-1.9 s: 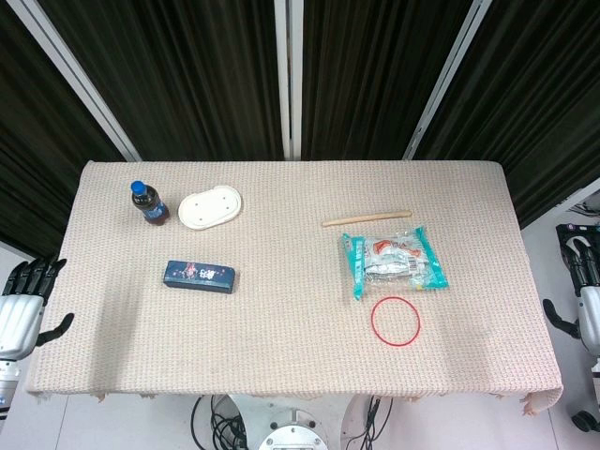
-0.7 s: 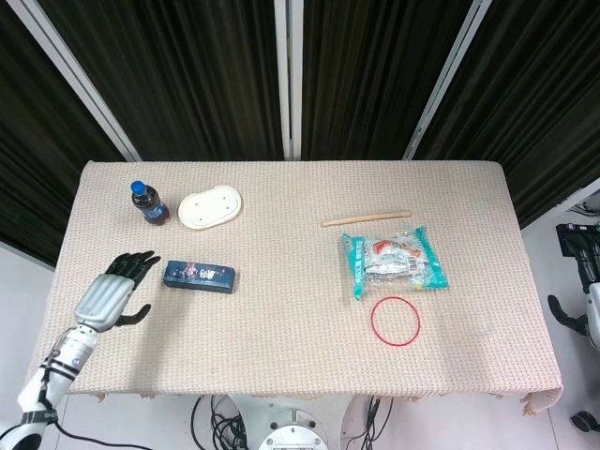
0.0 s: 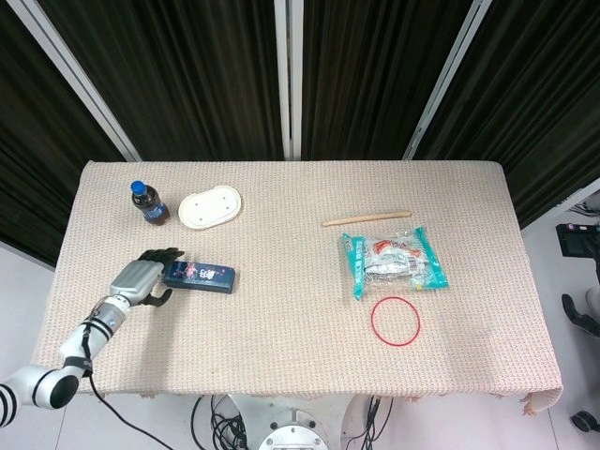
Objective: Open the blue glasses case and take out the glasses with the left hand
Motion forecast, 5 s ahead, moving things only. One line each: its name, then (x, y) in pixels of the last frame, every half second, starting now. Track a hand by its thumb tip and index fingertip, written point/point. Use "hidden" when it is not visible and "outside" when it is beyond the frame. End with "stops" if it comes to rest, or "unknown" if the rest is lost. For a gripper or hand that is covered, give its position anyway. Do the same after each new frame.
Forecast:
blue glasses case: (199, 277) (204, 281) (210, 284) (211, 284) (211, 284) (202, 284) (193, 284) stops
left robot hand: (170, 292)/(183, 253) (170, 306)/(184, 269) (182, 309)/(199, 271) (223, 300)/(245, 264) (225, 290)/(248, 257) (200, 281)/(218, 244) (168, 283)/(184, 242) (172, 291)/(189, 252) (174, 299)/(193, 261) (174, 302)/(191, 267) (175, 301)/(190, 269)

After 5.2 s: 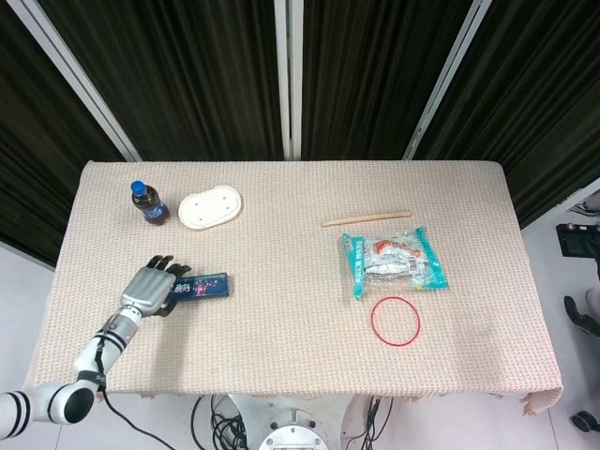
blue glasses case: (193, 289) (193, 289) (192, 292) (193, 289) (200, 281) (214, 275) (226, 270) (234, 267) (234, 267) (234, 268) (231, 274)
left robot hand: (175, 300)/(190, 269) (175, 299)/(188, 273) (175, 297)/(186, 280) (178, 286)/(190, 257) (192, 272)/(205, 228) (217, 273)/(232, 224) (236, 275)/(250, 222) (238, 276)/(250, 221) (231, 283)/(241, 227) (232, 296)/(242, 240) (214, 298)/(223, 242)

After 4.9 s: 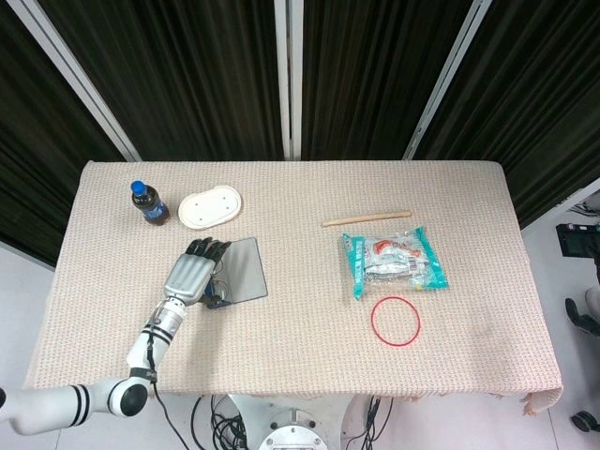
blue glasses case: (232, 273) (224, 278) (224, 278) (224, 278) (224, 278) (222, 278) (216, 277) (211, 278) stops
wire-rimmed glasses: (218, 277) (209, 278) (209, 278) (209, 278) (209, 277) (206, 274) (205, 269) (201, 267) stops
left robot hand: (220, 299)/(230, 243) (189, 295)/(199, 239) (195, 295)/(202, 233) (222, 307)/(229, 250) (214, 307)/(220, 252) (205, 304)/(209, 250) (193, 292)/(194, 240) (185, 286)/(185, 237) (188, 279)/(189, 233) (201, 273)/(205, 233) (200, 265)/(203, 237)

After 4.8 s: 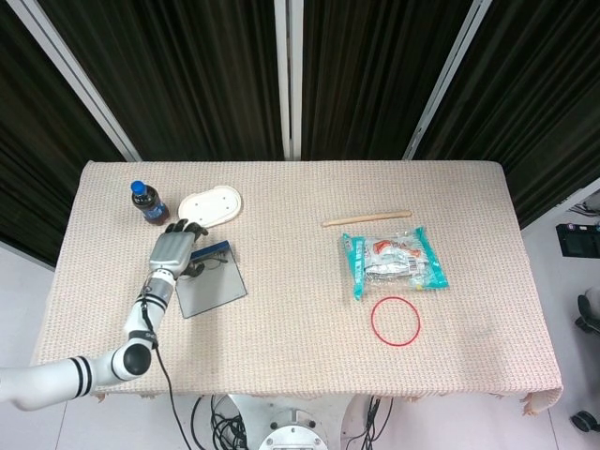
blue glasses case: (206, 278) (206, 278) (206, 278) (205, 277) (204, 275) (202, 274) (199, 275) (196, 278) stops
wire-rimmed glasses: (199, 267) (199, 267) (199, 267) (198, 265) (197, 262) (195, 261) (194, 271) (193, 288) (194, 296) stops
left robot hand: (202, 265)/(206, 233) (196, 263)/(199, 242) (196, 262)/(198, 246) (198, 259)/(200, 247) (197, 257)/(199, 246) (196, 256)/(197, 245) (193, 258)/(194, 246) (190, 259)/(192, 248) (189, 259)/(189, 242) (194, 260)/(196, 218) (186, 300)/(193, 268)

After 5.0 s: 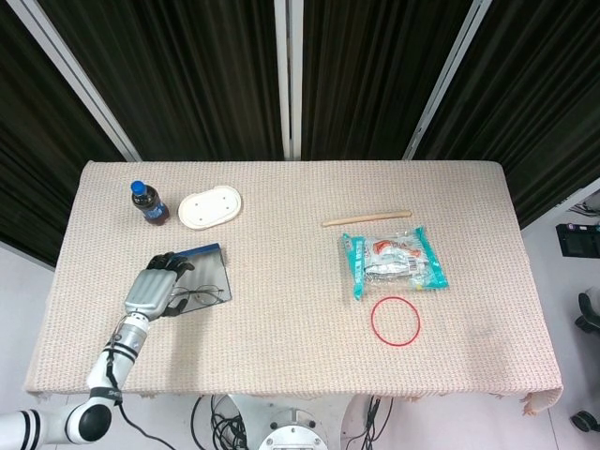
wire-rimmed glasses: (194, 296) (194, 296) (194, 296) (193, 295) (190, 297) (193, 294) (202, 303) (216, 325) (219, 340) stops
left robot hand: (186, 300)/(193, 268) (193, 306)/(200, 278) (192, 303)/(196, 283) (190, 301)/(192, 289) (189, 301)/(189, 293) (192, 298)/(192, 291) (200, 307)/(201, 299) (214, 326)/(215, 318) (208, 336)/(209, 324) (164, 318)/(164, 288) (121, 300)/(118, 252)
right robot hand: (582, 294)/(598, 247) (578, 295)/(598, 247) (578, 296)/(598, 247) (577, 297)/(598, 247) (577, 298)/(598, 247) (576, 298)/(598, 247) (576, 298)/(598, 247) (576, 298)/(598, 247) (575, 299)/(598, 246) (573, 298)/(595, 246) (570, 297)/(592, 246)

